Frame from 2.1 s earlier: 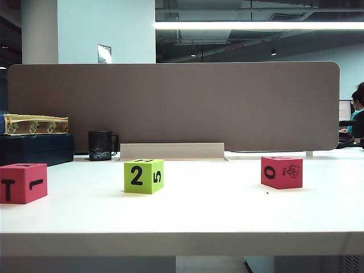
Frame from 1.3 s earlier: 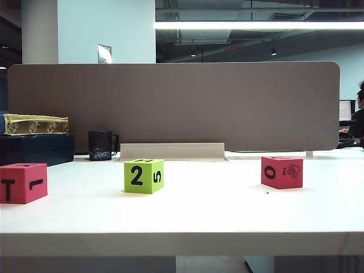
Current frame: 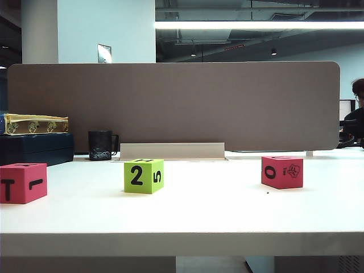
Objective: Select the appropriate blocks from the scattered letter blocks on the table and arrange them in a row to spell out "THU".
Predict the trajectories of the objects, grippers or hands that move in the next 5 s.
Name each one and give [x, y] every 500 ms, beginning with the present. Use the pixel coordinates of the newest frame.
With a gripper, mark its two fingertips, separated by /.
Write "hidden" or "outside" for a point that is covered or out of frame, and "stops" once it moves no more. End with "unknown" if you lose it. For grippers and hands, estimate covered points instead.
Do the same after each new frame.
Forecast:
robot's left gripper: outside outside outside outside outside [16, 119]/[16, 119] [24, 129]/[24, 129] [35, 161]/[35, 161] [40, 163]/[40, 163] [50, 132]/[50, 132] [30, 135]/[30, 135]
robot's right gripper: outside outside outside [244, 0]/[246, 2] outside [186, 13]/[189, 15] [179, 4]/[182, 6] [181, 8]/[184, 10] [183, 11]/[186, 13] [184, 12]/[187, 14] [186, 14]/[189, 16]

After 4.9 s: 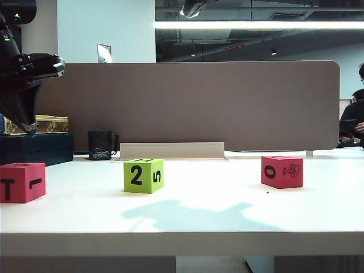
red T block: [20, 183] [21, 182] [24, 179] [24, 176] [22, 179] [20, 182] [22, 182] [36, 178] [44, 175] stops
robot's left gripper: [32, 134]/[32, 134] [23, 150]/[23, 150] [31, 164]/[31, 164] [53, 151]/[53, 151] [34, 150]/[34, 150] [25, 154]/[25, 154] [29, 166]/[29, 166] [56, 158]/[56, 158] [54, 140]/[54, 140] [25, 144]/[25, 144] [30, 169]/[30, 169]
robot's right gripper: [186, 13]/[188, 15] [189, 16]/[191, 18] [189, 17]/[192, 18] [189, 17]/[192, 18] [190, 18]/[193, 19] [191, 18]/[193, 19] [191, 18]/[193, 19] [192, 18]/[194, 20] [198, 22]/[201, 23] [223, 64]/[225, 64] [219, 63]/[221, 63]

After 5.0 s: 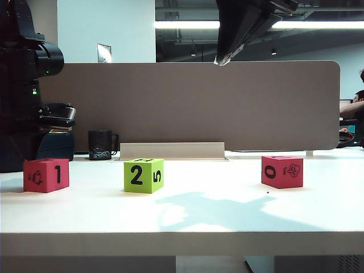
red T block: [46, 175] [73, 176] [93, 176] [105, 177] [109, 177] [110, 177] [111, 177] [112, 176] stops
robot's left gripper: [31, 169]/[31, 169] [50, 172]/[50, 172] [76, 172]/[77, 172] [89, 171]/[90, 171] [87, 172]/[87, 172] [88, 179]/[88, 179] [106, 175]/[106, 175] [112, 171]/[112, 171] [107, 176]/[107, 176] [112, 131]/[112, 131] [134, 92]/[134, 92]
robot's right gripper: [219, 63]/[221, 63] [218, 63]/[221, 63] [218, 64]/[220, 64] [219, 64]/[221, 65] [219, 64]/[221, 65] [219, 64]/[221, 65] [221, 66]/[223, 66] [221, 65]/[223, 66] [221, 65]/[223, 66] [250, 76]/[252, 76] [290, 130]/[292, 129]

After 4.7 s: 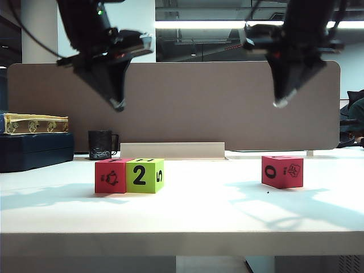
red U block: [282, 172] [282, 172] [282, 172] [276, 171] [270, 169] [267, 168] [267, 168] [260, 170] [255, 172] stops
robot's left gripper: [121, 112]/[121, 112] [136, 70]/[136, 70] [139, 61]/[139, 61] [151, 35]/[151, 35] [148, 19]/[148, 19] [147, 20]/[147, 20] [146, 21]/[146, 21] stops
robot's right gripper: [276, 104]/[278, 104] [298, 147]/[300, 147] [305, 160]/[308, 160] [294, 157]/[296, 156] [286, 159]/[288, 159] [282, 151]/[284, 151] [274, 153]/[276, 153] [273, 156]/[275, 155] [249, 142]/[251, 142] [259, 135]/[261, 135] [240, 129]/[263, 131]

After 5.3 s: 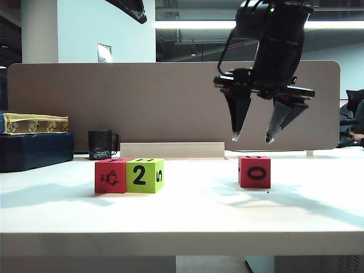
red U block: [254, 172] [254, 172] [254, 172] [249, 171] [228, 174] [190, 166] [192, 170] [195, 176] [195, 176] [193, 176] [189, 176]
robot's left gripper: [144, 22]/[144, 22] [144, 22]/[144, 22] [145, 22]/[145, 22] [145, 21]/[145, 21] [145, 21]/[145, 21] [145, 21]/[145, 21] [144, 22]/[144, 22] [144, 22]/[144, 22] [144, 22]/[144, 22] [132, 30]/[132, 30] [119, 29]/[119, 29]
robot's right gripper: [235, 138]/[268, 141] [239, 146]/[277, 149] [233, 160]/[271, 164] [237, 165]/[260, 168] [220, 165]/[242, 170] [182, 159]/[204, 164] [176, 156]/[205, 163] [170, 155]/[211, 166] [204, 118]/[222, 122] [227, 152]/[229, 153] [207, 166]/[209, 167]

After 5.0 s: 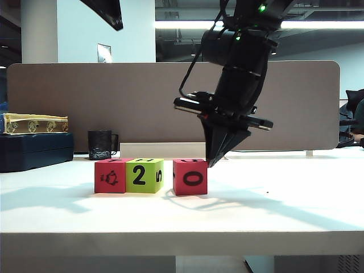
green H block: [145, 176] [139, 175] stops
red U block: [190, 176] [168, 176] stops
robot's left gripper: [120, 31]/[120, 31] [116, 17]/[116, 17] [116, 17]/[116, 17] [115, 17]/[115, 17] [115, 17]/[115, 17] [108, 10]/[108, 10] [4, 2]/[4, 2] outside outside outside outside
robot's right gripper: [208, 165]/[210, 166] [188, 170]/[190, 171] [193, 177]/[196, 178] [162, 170]/[165, 171] [163, 167]/[165, 167] [170, 160]/[173, 161] [243, 93]/[245, 93] [323, 101]/[326, 102] [355, 108]/[358, 108] stops

